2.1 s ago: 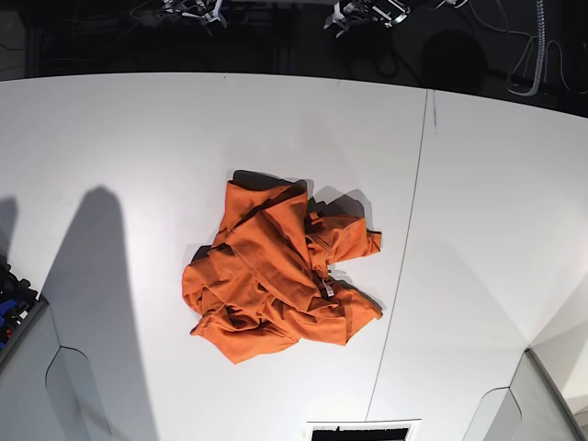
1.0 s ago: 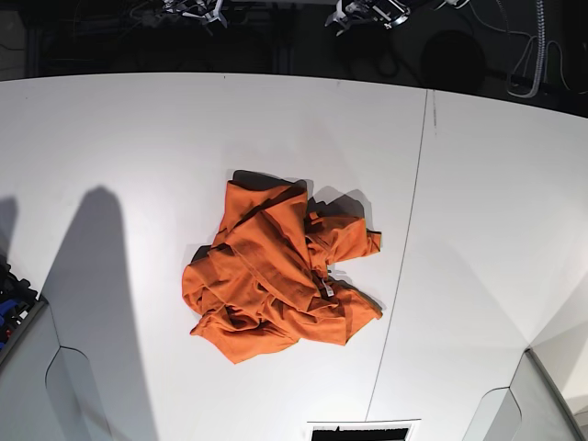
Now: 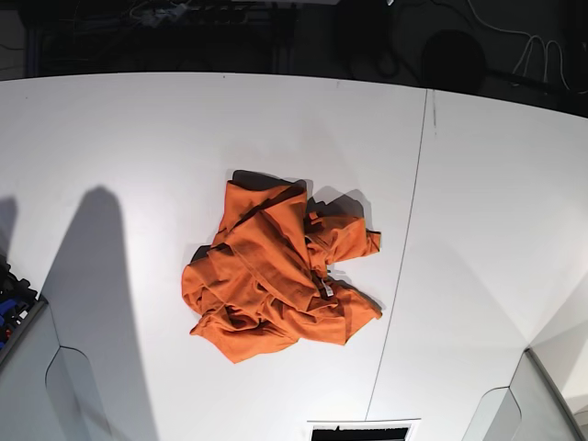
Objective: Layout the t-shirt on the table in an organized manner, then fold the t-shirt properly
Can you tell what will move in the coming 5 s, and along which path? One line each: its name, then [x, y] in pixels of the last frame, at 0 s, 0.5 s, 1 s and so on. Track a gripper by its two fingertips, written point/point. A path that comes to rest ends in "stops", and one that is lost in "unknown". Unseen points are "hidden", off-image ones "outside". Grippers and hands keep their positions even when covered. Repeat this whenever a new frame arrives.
orange t-shirt: [275, 274] [275, 274] [275, 274] [275, 274] [275, 274] [275, 274] [275, 274] [278, 277] [287, 280] [296, 266] [283, 235]
robot's left gripper: outside [405, 28]/[382, 12] [443, 115]/[409, 87] [463, 171]/[431, 143] [459, 200]/[426, 177] [407, 232]/[380, 208] [363, 244]/[337, 220] [352, 250]/[325, 227] [342, 239]/[341, 238] [402, 253]/[401, 253] [406, 228]/[405, 227]
robot's right gripper: outside outside [199, 108]/[199, 108] [244, 200]/[214, 209] [231, 253]/[203, 257] [223, 250]/[197, 253] [245, 247]/[219, 250] [257, 240]/[233, 243] [265, 262]/[263, 263] [223, 273]/[220, 273] [178, 207]/[176, 207]

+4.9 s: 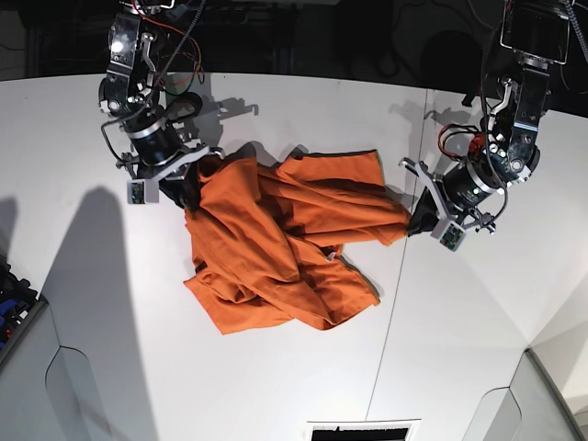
orange t-shirt: [284, 237] [277, 229] [263, 219] [259, 214] [267, 216] [276, 214] [292, 213] [311, 213] [316, 214] stops
robot's left gripper: [403, 236]/[402, 235] [442, 230]/[441, 229] [464, 234]/[463, 234] [376, 215]/[354, 193] [351, 236]/[327, 212] [330, 230]/[329, 229] [391, 233]/[391, 232] [382, 233]/[381, 232] stops
robot's right gripper: [187, 212]/[185, 212] [135, 197]/[134, 197] [115, 200]/[114, 199] [162, 204]/[160, 204] [168, 204]/[166, 203] [166, 209]/[165, 209] [150, 240]/[140, 238] [208, 238]/[197, 238] [200, 236]/[178, 235] [219, 238]/[201, 238] [210, 239]/[209, 239]

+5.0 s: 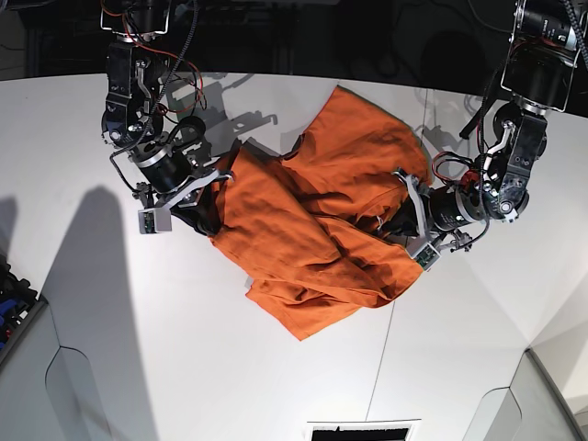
orange t-shirt: [318, 215] [323, 217] [334, 218] [335, 215] [334, 214] [332, 214] [321, 209] [307, 202] [303, 201] [299, 199] [299, 199]
robot's left gripper: [383, 232]/[382, 231] [433, 241]/[432, 240] [470, 247]/[469, 247] [490, 255]/[471, 245] [459, 263]/[440, 252] [453, 262]/[433, 252] [481, 237]/[462, 231] [487, 225]/[468, 216] [490, 249]/[471, 238] [536, 163]/[519, 156] [517, 105]/[501, 99]
robot's right gripper: [210, 239]/[209, 239] [130, 263]/[129, 263] [82, 225]/[81, 225] [91, 230]/[72, 220] [164, 285]/[137, 285] [215, 268]/[187, 272] [187, 256]/[160, 259] [143, 228]/[116, 227] [133, 227]/[105, 225] [109, 176]/[83, 173] [99, 123]/[75, 119]

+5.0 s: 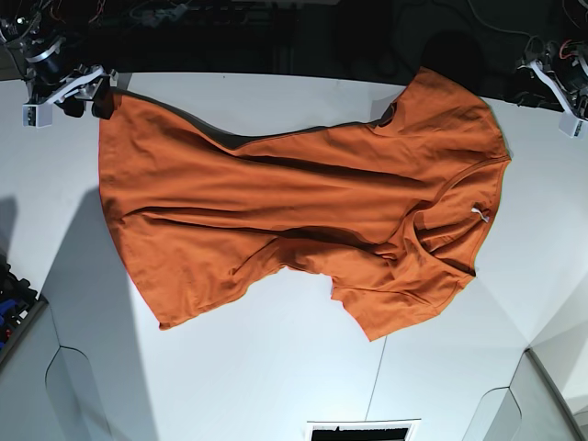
orange t-shirt: [299, 199] [299, 199] [299, 199] [299, 199] [301, 200] [305, 200] [317, 201] [343, 202] [316, 241] [300, 271] [300, 266]
robot's left gripper: [517, 105]/[501, 99] [511, 123]/[494, 118] [499, 140]/[476, 132] [522, 137]/[499, 132] [492, 131]/[470, 124] [467, 122]/[465, 122] [507, 171]/[506, 171] outside [524, 345]/[522, 344] [483, 367]/[455, 357] [514, 278]/[490, 272]
robot's right gripper: [99, 123]/[75, 119] [111, 124]/[87, 121] [110, 123]/[86, 120] [86, 124]/[62, 120] [124, 127]/[100, 124] [154, 134]/[151, 134] [164, 143]/[162, 143] [92, 175]/[90, 176] [40, 284]/[38, 284] [120, 319]/[87, 314] [113, 232]/[83, 225]

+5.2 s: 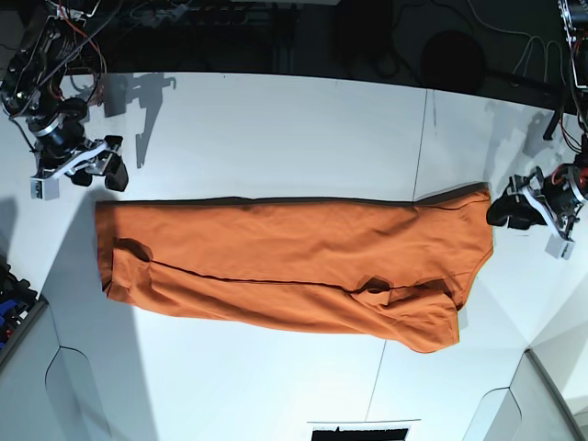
orange t-shirt: [300, 264] [300, 264] [300, 262] [304, 258] [301, 256] [288, 256] [283, 256] [283, 254] [284, 251] [278, 247] [273, 244]
robot's left gripper: [508, 231]/[485, 225] [499, 223]/[475, 217] [487, 208]/[484, 207] [527, 246]/[526, 246] [508, 237]/[505, 235] [464, 191]/[445, 182] [442, 189]/[441, 189] [449, 198]/[448, 198] [503, 244]/[501, 243] [453, 253]/[452, 252] [466, 271]/[453, 262]
robot's right gripper: [114, 196]/[85, 190] [108, 226]/[81, 214] [123, 220]/[121, 220] [106, 216]/[104, 216] [71, 286]/[70, 286] [106, 252]/[82, 243] [117, 224]/[92, 212] [121, 227]/[114, 222] [106, 231]/[105, 231] [121, 261]/[120, 261] [132, 248]/[116, 242]

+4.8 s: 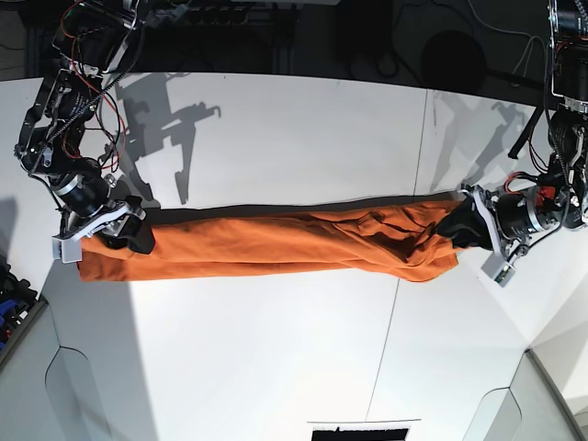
orange t-shirt: [274, 244] [272, 244] [272, 244] [272, 244] [272, 244] [272, 245] [268, 244] [266, 242] [266, 242] [266, 243] [266, 234]
robot's left gripper: [448, 245]/[435, 234] [420, 252]/[406, 238] [391, 234]/[376, 219] [373, 244]/[358, 229] [363, 234]/[349, 217] [362, 232]/[360, 230] [370, 233]/[369, 231] [368, 233]/[366, 231] [367, 233]/[365, 230] [368, 231]/[367, 228] [384, 185]/[383, 182]
robot's right gripper: [142, 256]/[126, 250] [129, 231]/[114, 224] [129, 230]/[114, 223] [128, 230]/[113, 223] [129, 230]/[114, 223] [129, 230]/[114, 223] [119, 216]/[105, 210] [83, 187]/[63, 179] [114, 194]/[93, 191] [98, 213]/[97, 212] [35, 226]/[34, 225]

